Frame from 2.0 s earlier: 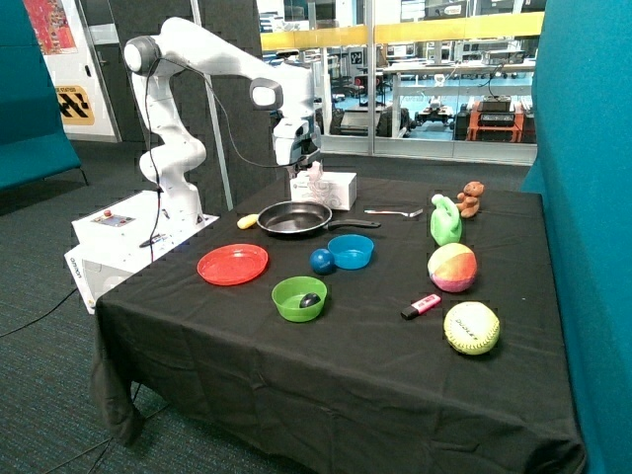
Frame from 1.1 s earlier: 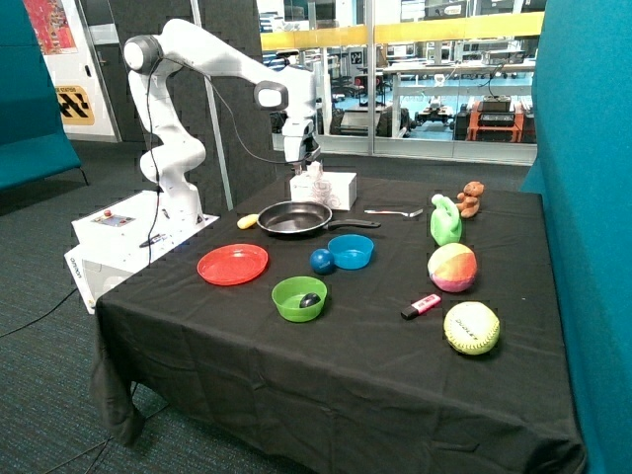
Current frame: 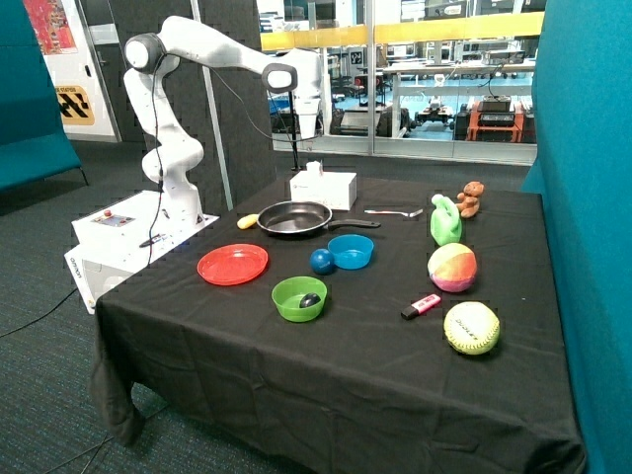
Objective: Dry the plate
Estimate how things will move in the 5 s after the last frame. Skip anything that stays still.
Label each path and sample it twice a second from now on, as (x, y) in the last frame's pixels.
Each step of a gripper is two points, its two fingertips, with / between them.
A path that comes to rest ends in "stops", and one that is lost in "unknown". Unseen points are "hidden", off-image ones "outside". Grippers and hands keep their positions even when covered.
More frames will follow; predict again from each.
gripper: (311, 151)/(312, 144) (305, 149)/(305, 143) (303, 157)/(303, 150) (305, 167)/(307, 160) (310, 173)/(311, 166) (314, 174)/(316, 169) stops

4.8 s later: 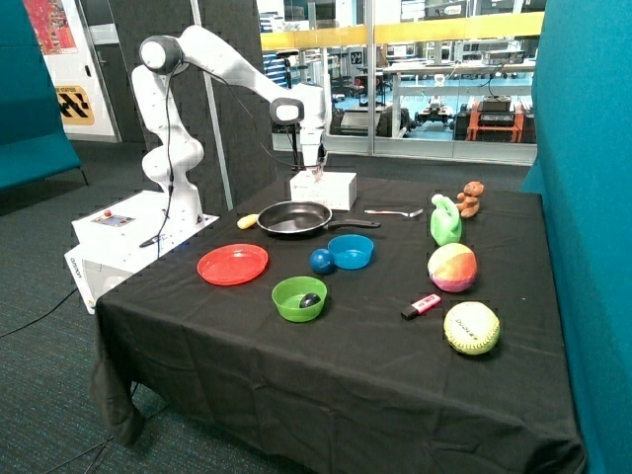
white paper tissue: (316, 173) (318, 169) (319, 163) (321, 158) (323, 154) (310, 165) (296, 177) (281, 189) (263, 207) (251, 223) (241, 237)
gripper: (317, 174)/(317, 174) (319, 165)/(319, 165) (322, 157)/(322, 157) (324, 150)/(324, 150) (324, 145)/(324, 145) (315, 151)/(315, 151) (297, 164)/(297, 164) (279, 178)/(279, 178) (260, 197)/(260, 197) (248, 214)/(248, 214) (237, 226)/(237, 226)

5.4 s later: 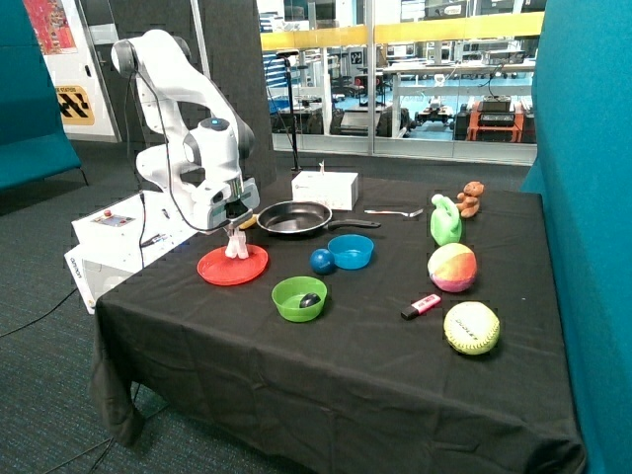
white paper tissue: (237, 245) (236, 248) (226, 255) (231, 260) (236, 261) (239, 256) (243, 250) (236, 250) (220, 255) (216, 262) (223, 268)
gripper: (233, 234)/(233, 234) (233, 237)/(233, 237) (219, 246)/(219, 245) (221, 254)/(221, 254) (237, 258)/(237, 258) (257, 254)/(257, 254) (256, 245)/(256, 245) (240, 243)/(240, 243) (222, 247)/(222, 247) (219, 254)/(219, 254) (227, 259)/(227, 259)

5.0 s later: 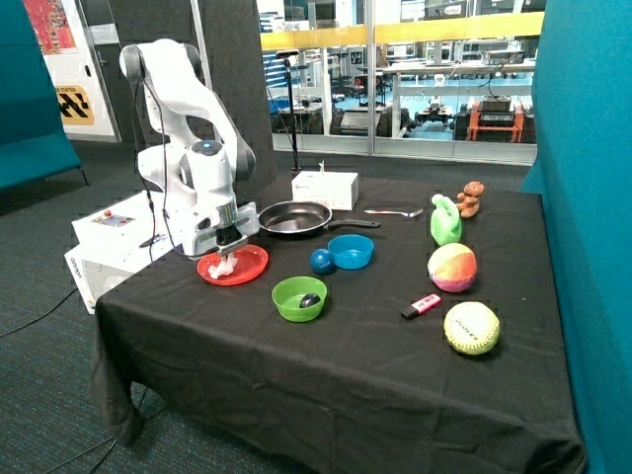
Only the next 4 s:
white paper tissue: (223, 268) (235, 271) (249, 266) (247, 260) (245, 255) (242, 250) (238, 247) (239, 236) (243, 220)
gripper: (227, 259)/(227, 259) (240, 263)/(240, 263) (256, 259)/(256, 259) (270, 251)/(270, 251) (264, 246)/(264, 246) (245, 246)/(245, 246) (236, 241)/(236, 241) (238, 226)/(238, 226) (243, 210)/(243, 210)

